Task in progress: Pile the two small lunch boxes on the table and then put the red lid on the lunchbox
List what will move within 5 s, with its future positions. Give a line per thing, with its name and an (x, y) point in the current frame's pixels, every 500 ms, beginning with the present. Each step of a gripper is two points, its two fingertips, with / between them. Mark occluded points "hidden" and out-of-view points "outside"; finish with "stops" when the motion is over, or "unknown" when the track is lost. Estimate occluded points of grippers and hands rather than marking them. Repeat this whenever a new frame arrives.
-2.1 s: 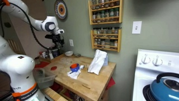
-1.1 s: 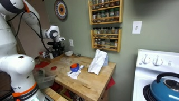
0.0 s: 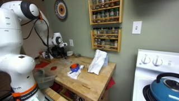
small clear lunch box: (63, 60) (63, 60) (62, 60) (63, 59) (64, 58) (65, 56) (66, 58) (66, 59) (67, 60) stops
gripper: (66, 59)/(63, 58) (66, 59)/(63, 59) (64, 59)/(64, 59) (64, 55)/(64, 55) (65, 52)/(65, 52) (67, 55)/(66, 55) (68, 56)/(68, 56) (68, 57)/(68, 57) (69, 59)/(69, 59) (69, 60)/(69, 60) (70, 59)/(67, 58)

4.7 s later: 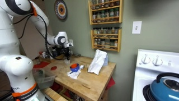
round red lid: (54, 68) (54, 68) (54, 68) (54, 68) (54, 68) (54, 68) (54, 68) (54, 68) (54, 68) (55, 67) (57, 64)
gripper: (69, 60)/(68, 60) (70, 57)/(66, 56) (65, 54)/(61, 53) (56, 59)/(51, 57) (52, 63)/(51, 60) (53, 63)/(51, 60) (52, 66)/(51, 62) (52, 68)/(53, 64) (52, 69)/(53, 66) (52, 70)/(54, 66) (53, 69)/(54, 66)

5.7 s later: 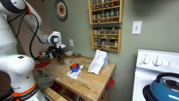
round red lid: (60, 60) (60, 59) (60, 57) (62, 56) (64, 57) (65, 58) (66, 59) stops
gripper: (59, 62)/(59, 60) (60, 60)/(59, 58) (60, 59)/(59, 57) (63, 57)/(60, 56) (66, 58)/(63, 57) (67, 59)/(64, 58) (68, 59)/(65, 59) stops

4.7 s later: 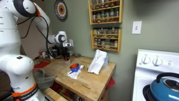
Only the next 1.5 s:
gripper: (68, 60)/(65, 59) (69, 59)/(65, 58) (68, 53)/(65, 53) (65, 46)/(61, 46)

